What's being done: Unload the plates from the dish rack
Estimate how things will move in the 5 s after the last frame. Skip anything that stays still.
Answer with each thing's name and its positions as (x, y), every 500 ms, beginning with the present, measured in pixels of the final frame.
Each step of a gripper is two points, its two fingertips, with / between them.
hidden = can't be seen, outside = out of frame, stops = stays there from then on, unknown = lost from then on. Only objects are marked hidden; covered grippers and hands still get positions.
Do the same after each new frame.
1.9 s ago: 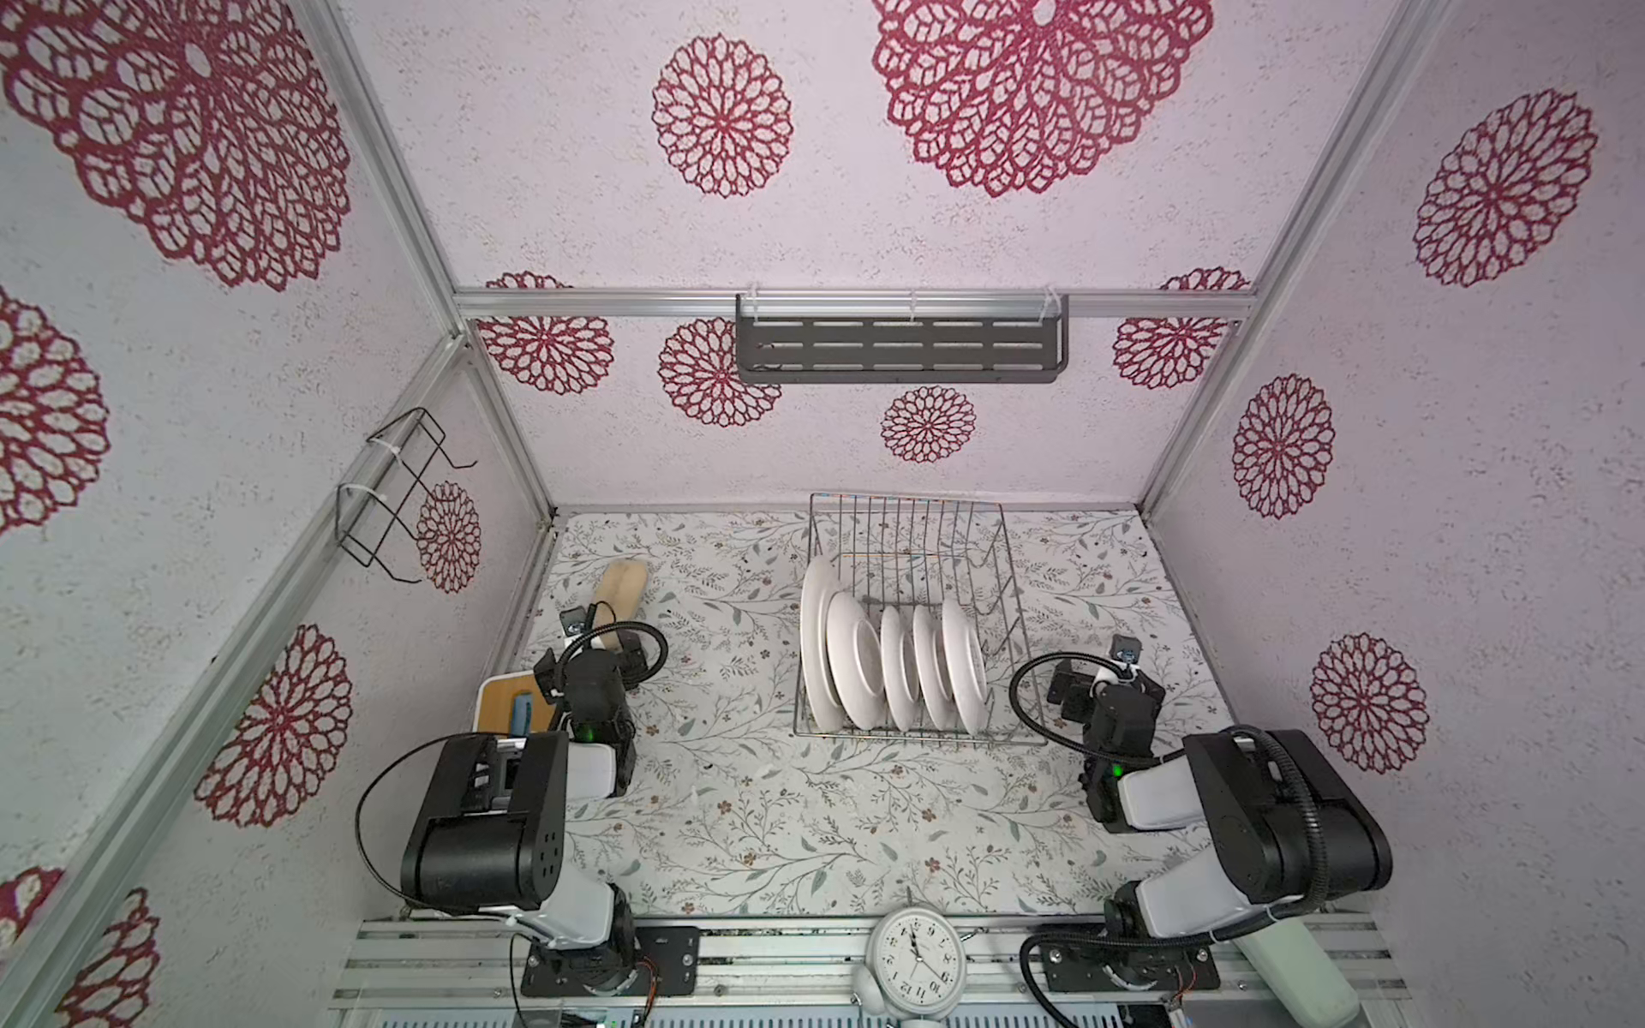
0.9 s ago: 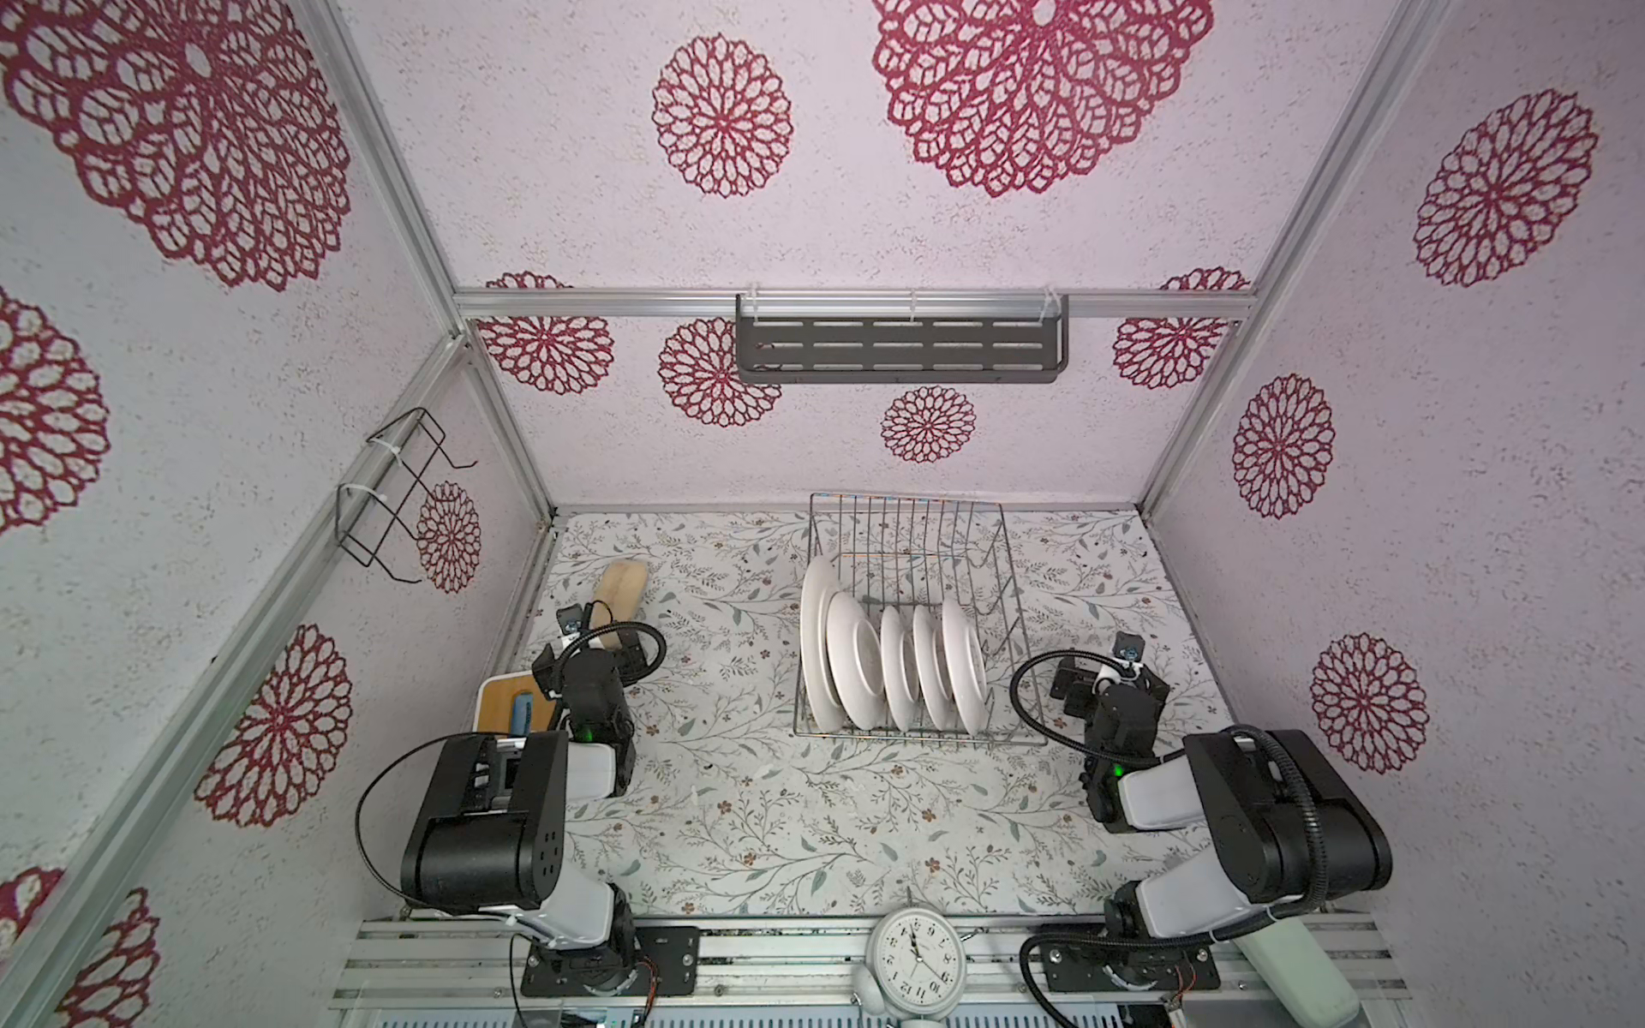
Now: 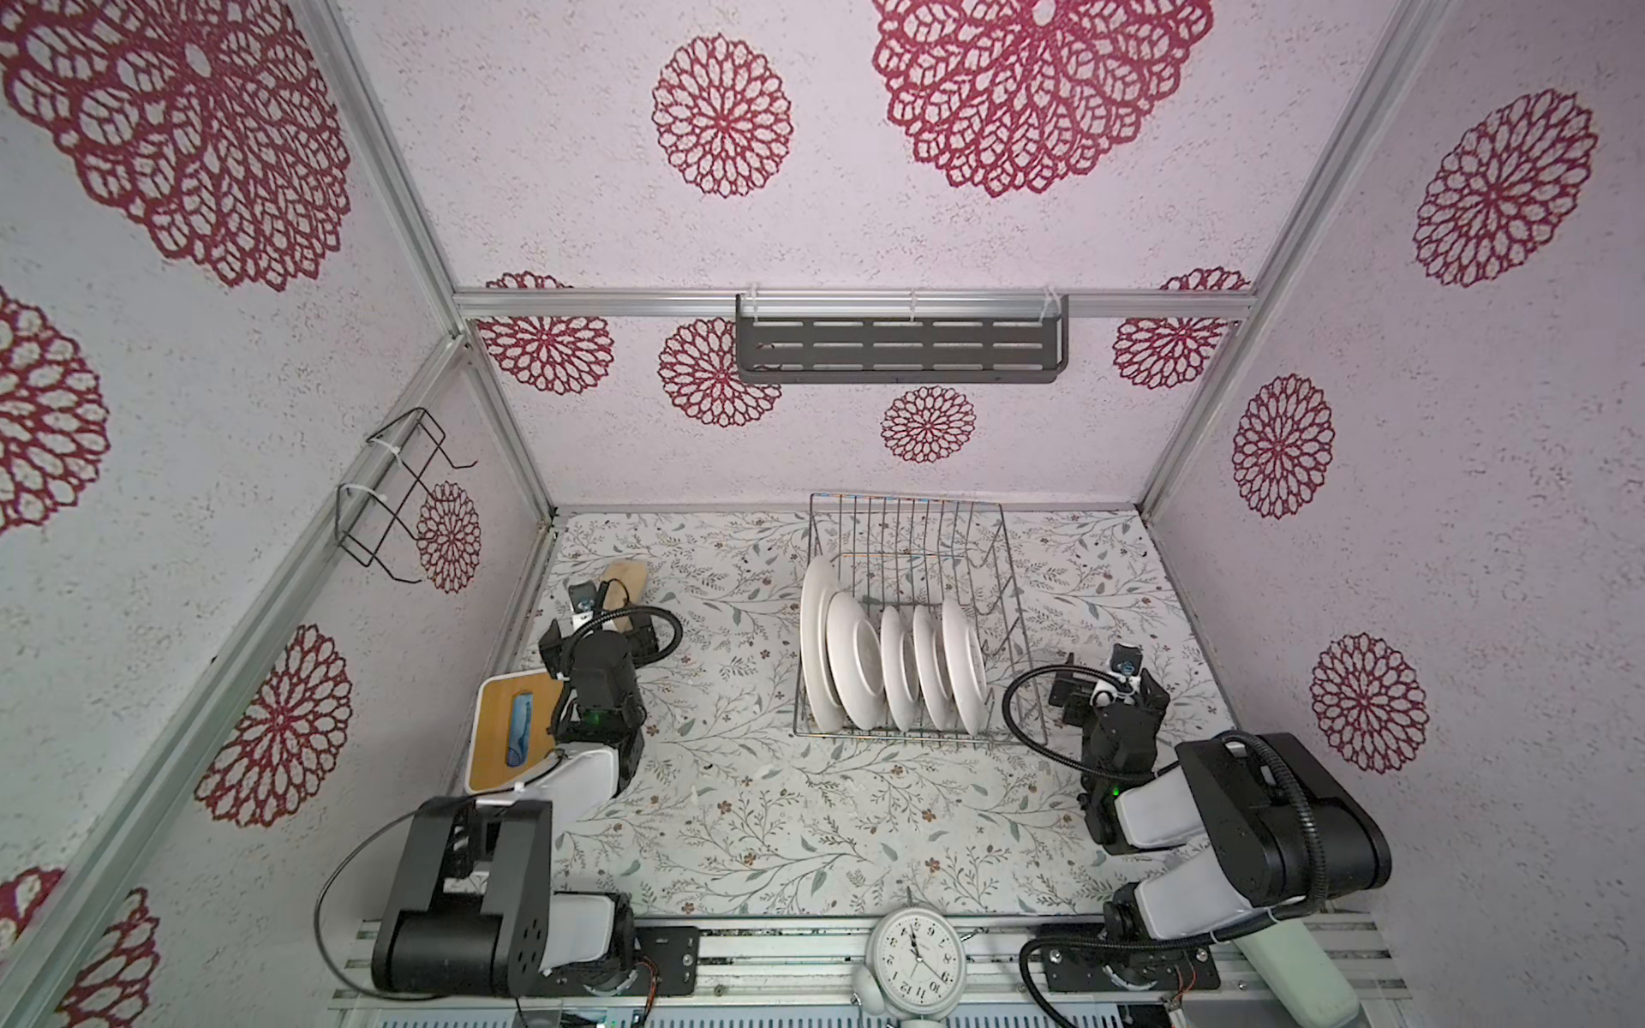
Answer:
robot's left gripper: (553, 623)/(621, 602) (577, 604)/(649, 585) (595, 655)/(663, 628) (626, 692)/(688, 661) (623, 707)/(675, 667) stops
robot's right gripper: (1070, 658)/(1140, 672) (1119, 618)/(1200, 647) (1091, 592)/(1172, 625) (899, 571)/(982, 583) (780, 619)/(861, 615) (778, 640)/(841, 637) (799, 637)/(849, 639) (807, 641)/(843, 643) (815, 638)/(842, 640) stops

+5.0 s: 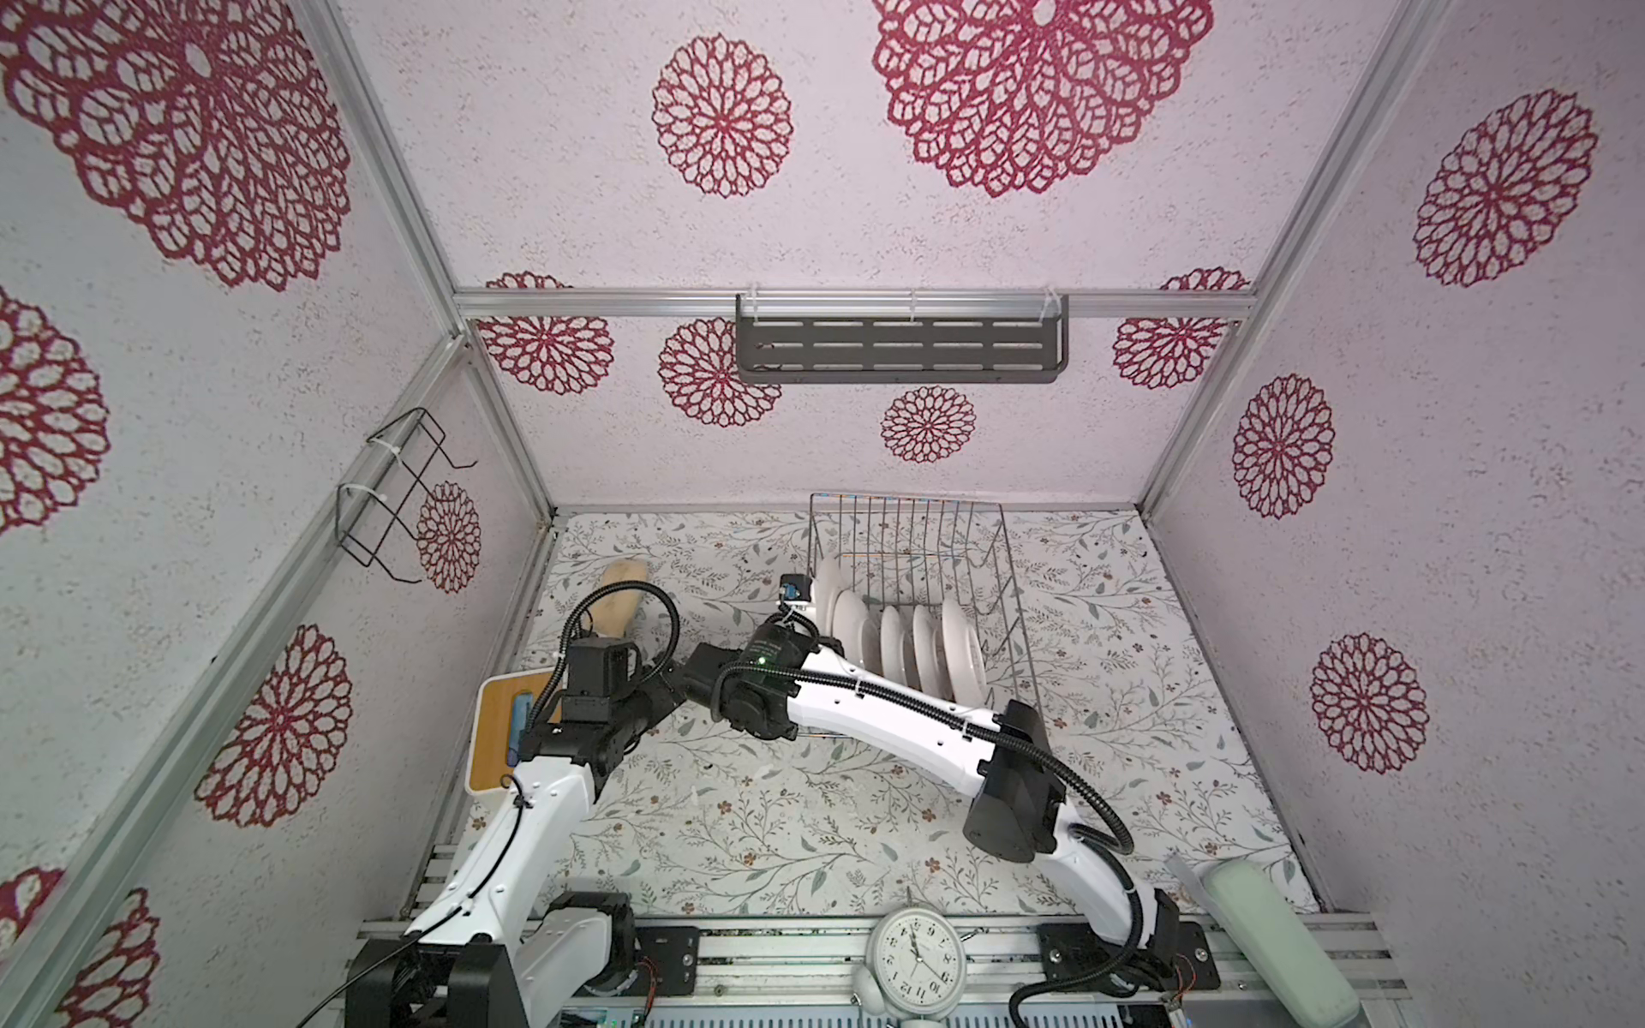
large white plate with grid pattern: (828, 637) (827, 634) (823, 629) (813, 625) (800, 611) (784, 587) (784, 559) (844, 527) (911, 546) (877, 564) (855, 566)
robot's left gripper: (635, 711)/(684, 671) (635, 712)/(685, 671) (637, 712)/(686, 672) (639, 712)/(688, 672) (639, 712)/(688, 672) (639, 711)/(687, 671) (635, 695)/(684, 655) (639, 662)/(685, 621) (688, 620)/(725, 580) (732, 588)/(755, 558) (754, 577)/(765, 561)
robot's right gripper: (826, 641)/(835, 641) (827, 641)/(834, 641) (826, 636)/(832, 636) (814, 633)/(821, 632) (800, 620)/(807, 618) (781, 598)/(788, 596) (768, 568)/(775, 567) (867, 543)/(876, 542) (965, 560)/(969, 562) (933, 574)/(935, 577) (914, 571)/(915, 574)

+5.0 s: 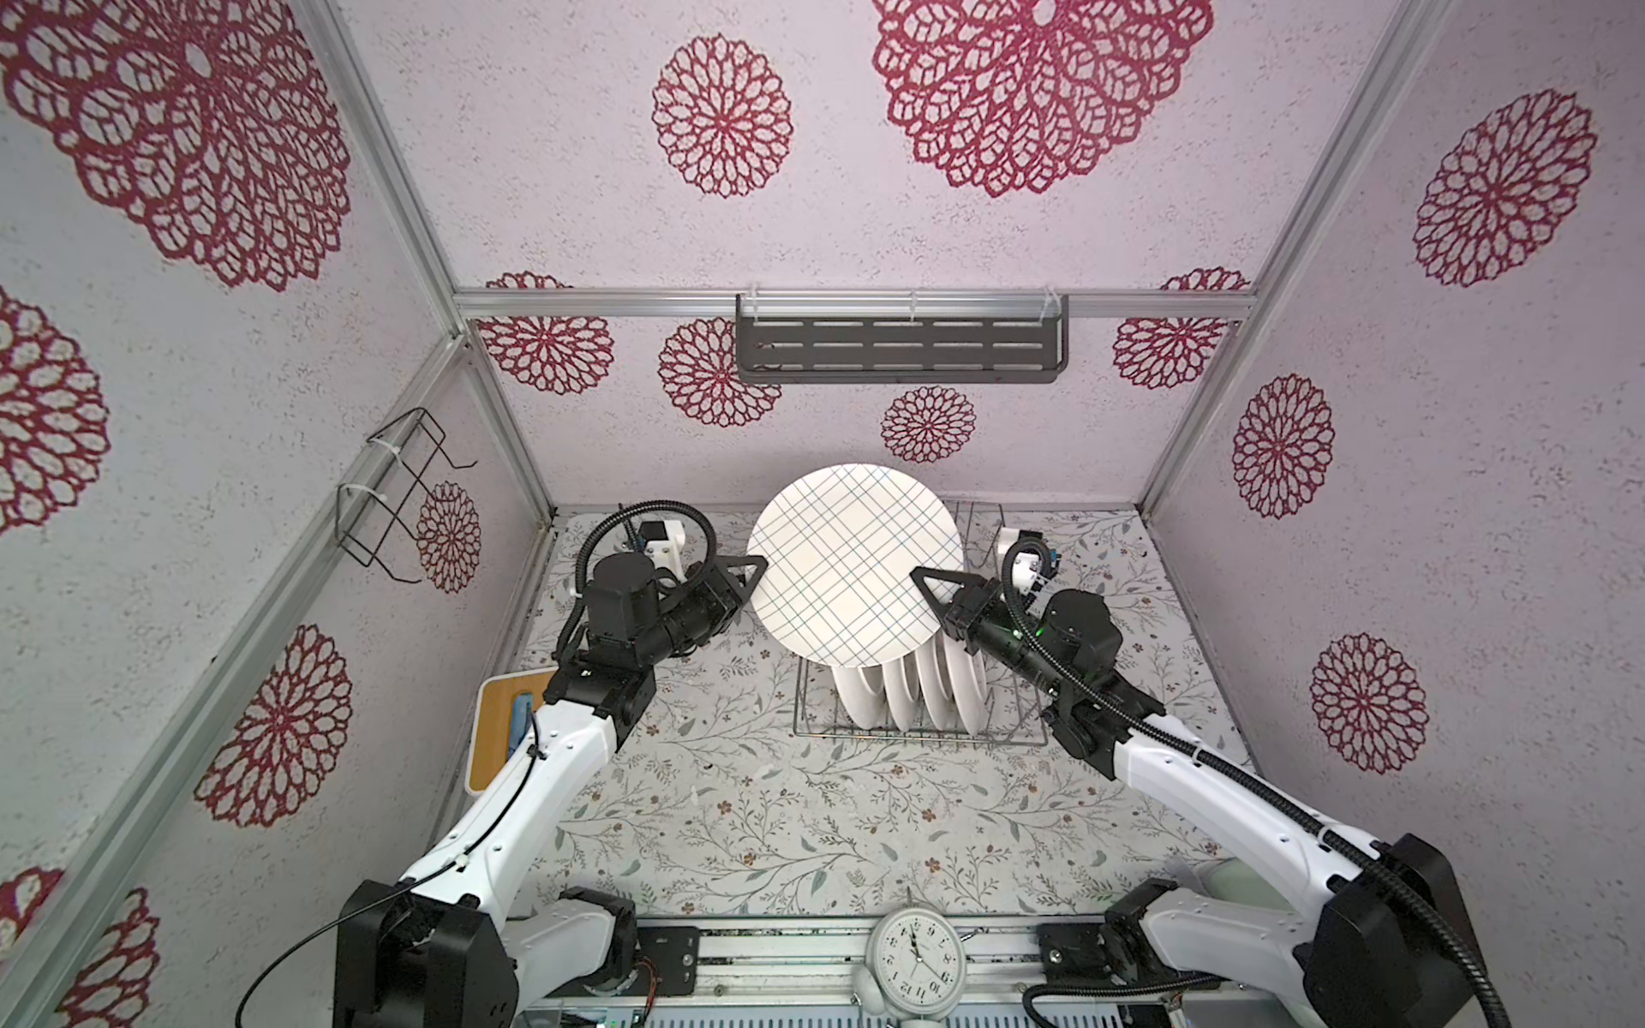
large white plate with grid pattern: (856, 565) (849, 567) (825, 570) (773, 574) (720, 578) (691, 595) (704, 608) (717, 609) stops
robot's left gripper: (753, 577)/(765, 561) (760, 570)/(765, 563) (764, 557)/(765, 555) (732, 548)/(733, 546) (635, 569)/(635, 566) (625, 608)/(626, 604) (643, 614)/(644, 611) (663, 616)/(664, 613) (675, 609)/(677, 607) (677, 615)/(679, 612) (676, 614)/(681, 599)
robot's right gripper: (914, 571)/(915, 574) (903, 575)/(904, 579) (904, 566)/(907, 581) (926, 556)/(928, 584) (954, 569)/(962, 598) (967, 594)/(989, 622) (970, 602)/(996, 630) stops

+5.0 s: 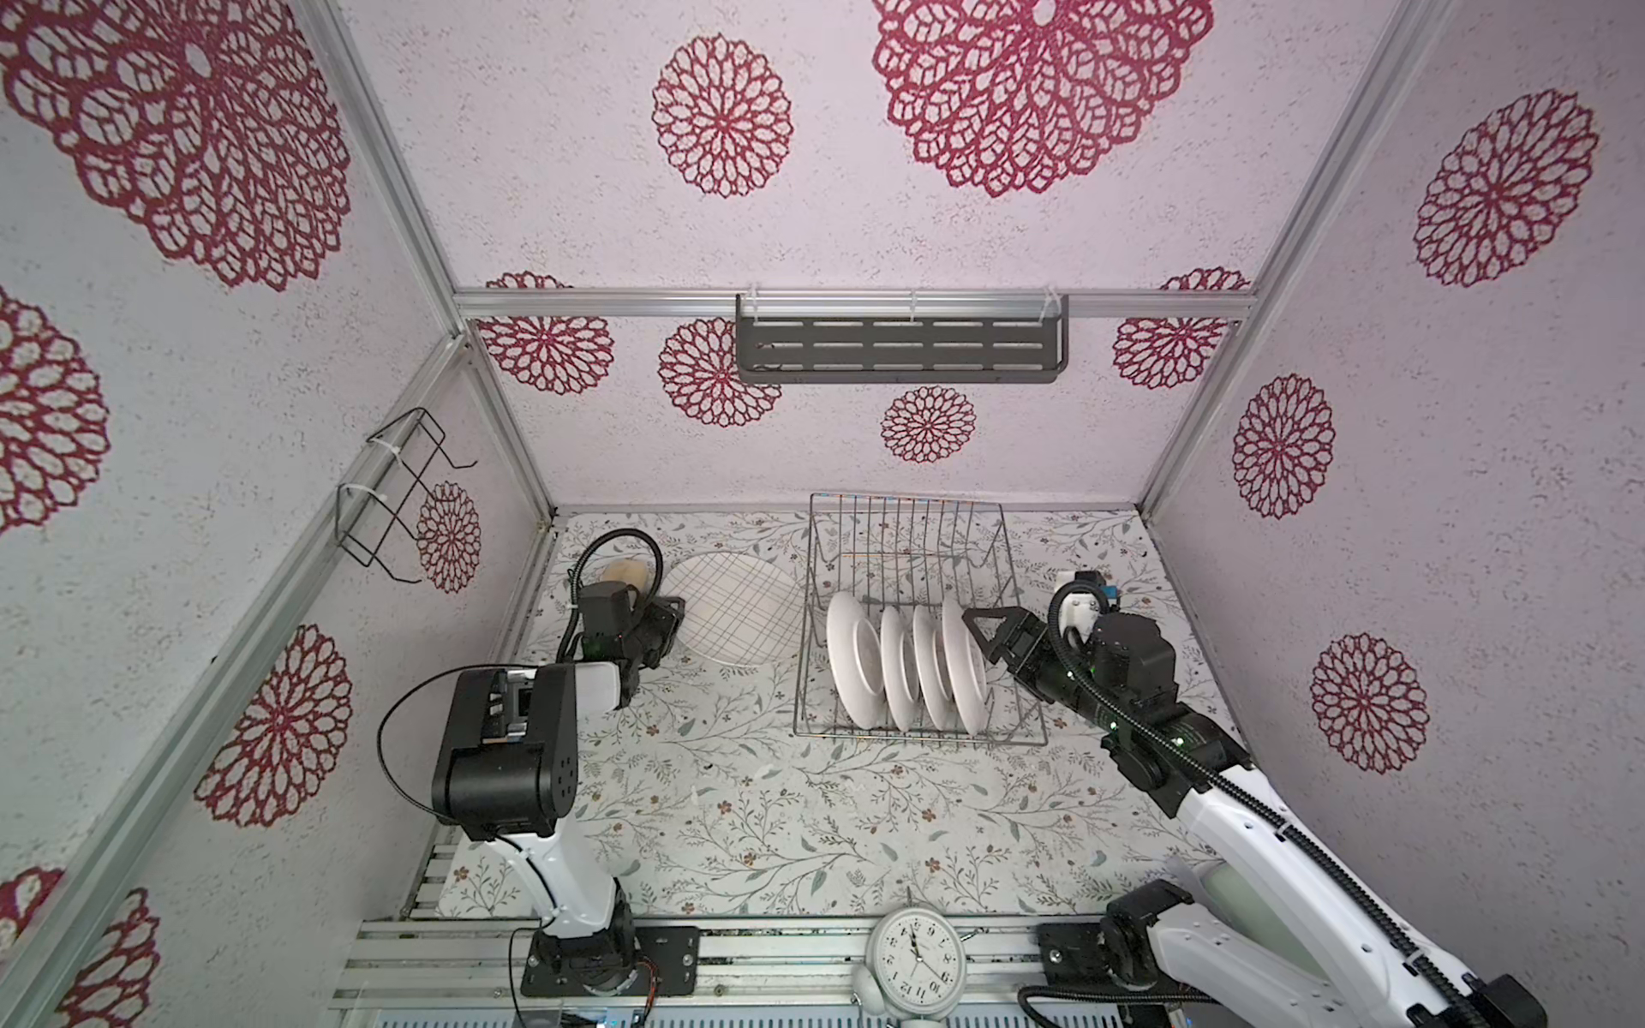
robot's left gripper: (676, 614)/(681, 599) (673, 618)/(686, 588) (672, 634)/(689, 598) (669, 647)/(692, 603) (663, 660)/(690, 612) (659, 643)/(687, 595) (667, 679)/(702, 633) (670, 696)/(707, 651) (659, 704)/(693, 658) stops
robot's right gripper: (966, 614)/(997, 641) (966, 615)/(998, 642) (968, 618)/(1000, 645) (973, 621)/(1006, 649) (985, 629)/(1020, 658) (1003, 625)/(1048, 654) (928, 626)/(989, 641) (832, 629)/(903, 629) (807, 632)/(867, 627) (813, 640)/(858, 634) (830, 645)/(866, 640)

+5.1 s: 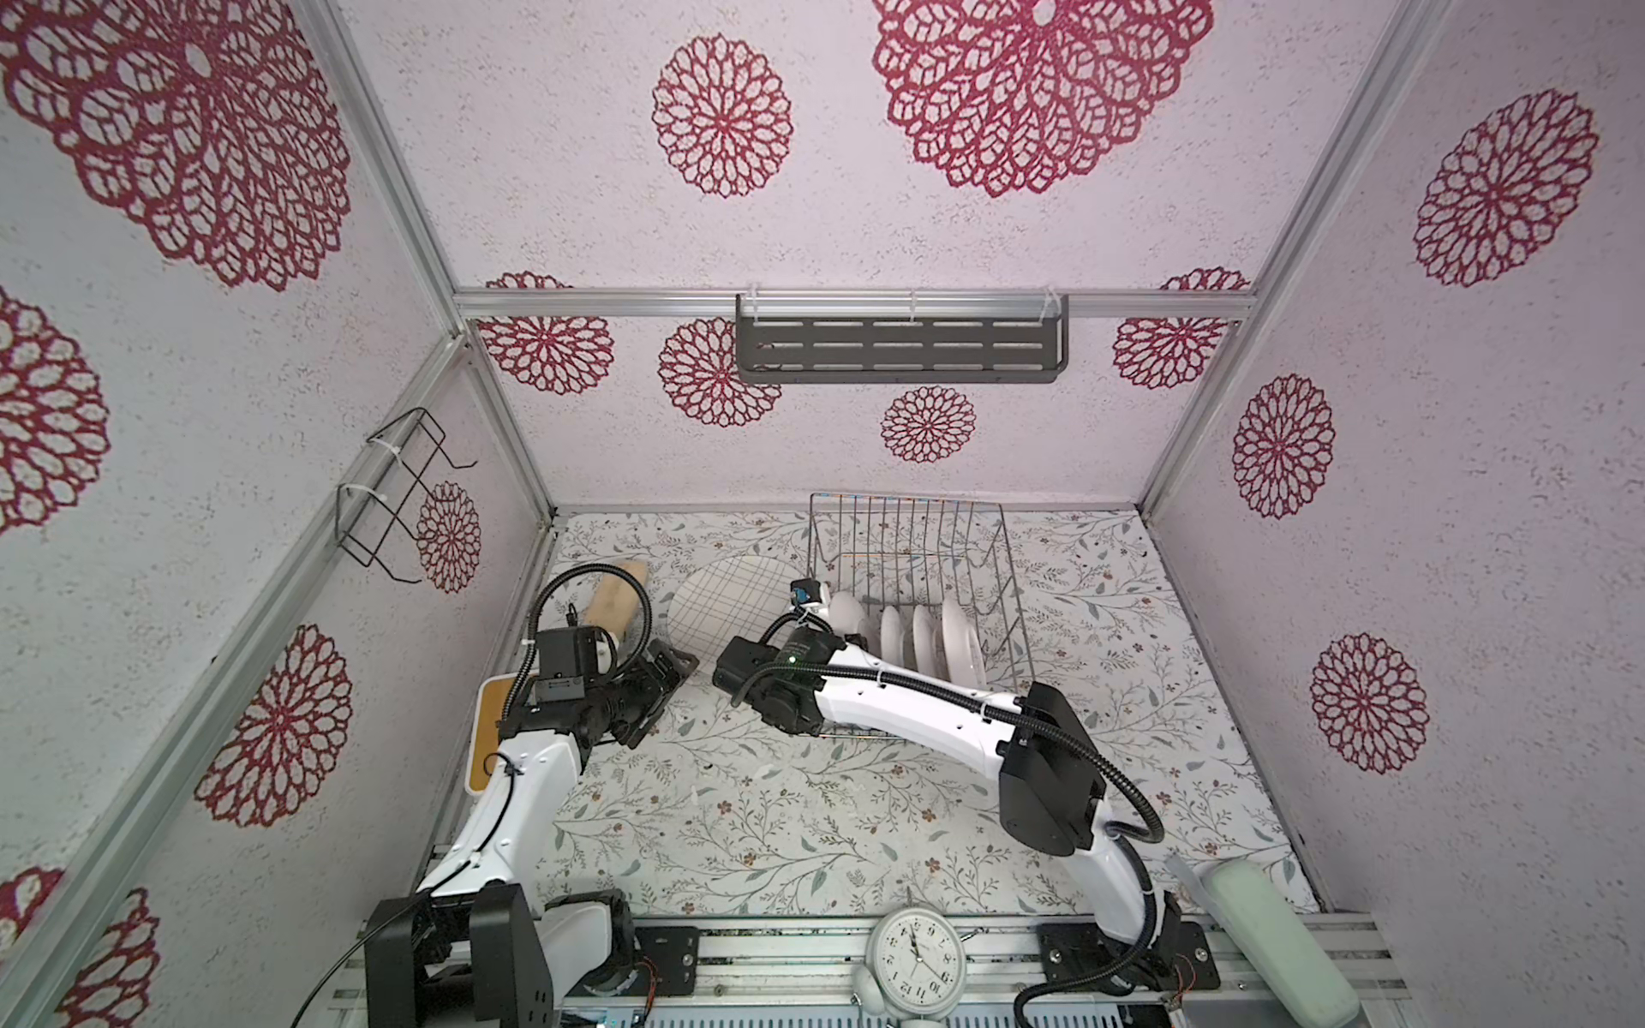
white plate with teal and red rim: (856, 660) (856, 660) (856, 660) (856, 660) (855, 658) (853, 655) (856, 652) (855, 647) (849, 641) (824, 632) (846, 625)
robot's right gripper: (831, 646)/(866, 641) (836, 647)/(866, 644) (841, 649)/(868, 646) (844, 649)/(866, 646) (851, 649)/(868, 646) (856, 646)/(867, 644) (866, 643)/(873, 642) (864, 634)/(871, 632) (859, 624)/(865, 623) (834, 614)/(841, 613) (843, 602)/(852, 601)

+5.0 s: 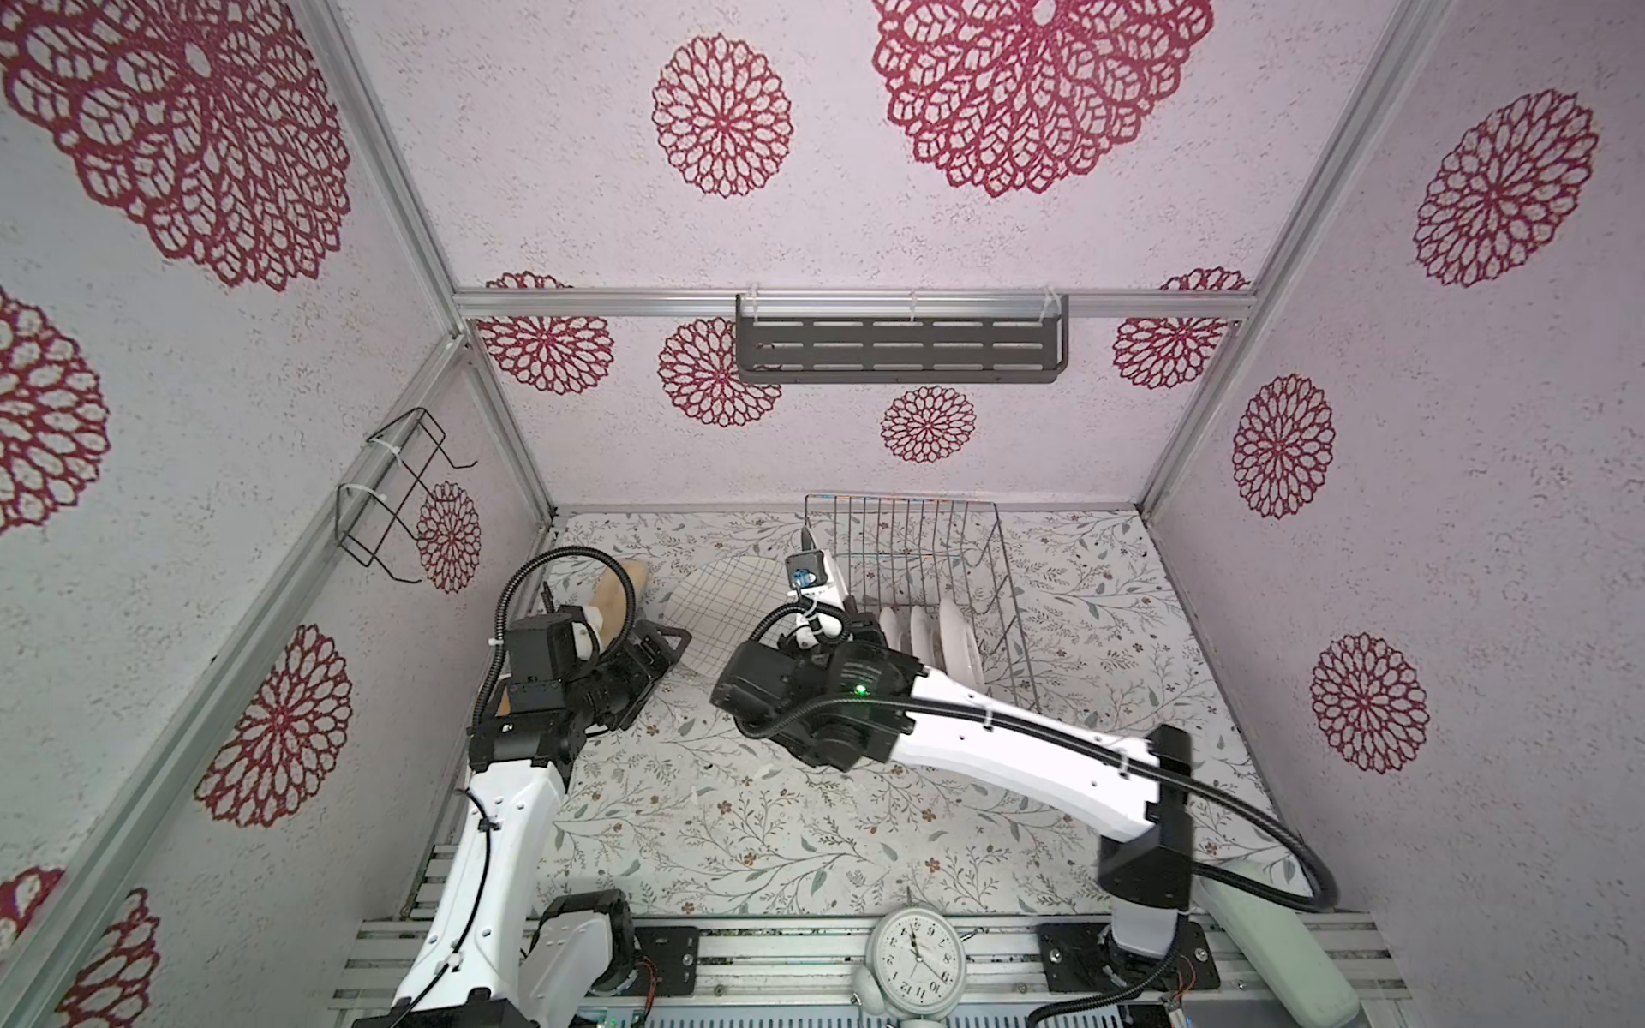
white plate with teal and red rim: (846, 625) (840, 621) (825, 627) (812, 622) (807, 619) (807, 617) (792, 620) (753, 622) (719, 661) (712, 704) (714, 728)
robot's left gripper: (655, 679)/(687, 635) (663, 663)/(692, 622) (706, 638)/(730, 611) (726, 632)/(743, 615) (734, 627)/(743, 617) (738, 621)/(741, 618) (733, 625)/(736, 622) (685, 633)/(688, 629) (655, 683)/(658, 680) (655, 731)/(658, 727) (662, 757)/(665, 753)
robot's right gripper: (843, 602)/(852, 601) (895, 610)/(902, 610) (873, 619)/(879, 620) (862, 615)/(867, 616) (857, 612)/(862, 614) (857, 611)/(861, 613) (854, 597)/(877, 612) (876, 595)/(902, 614) (881, 594)/(908, 613) (889, 605)/(919, 624) (885, 609)/(918, 628)

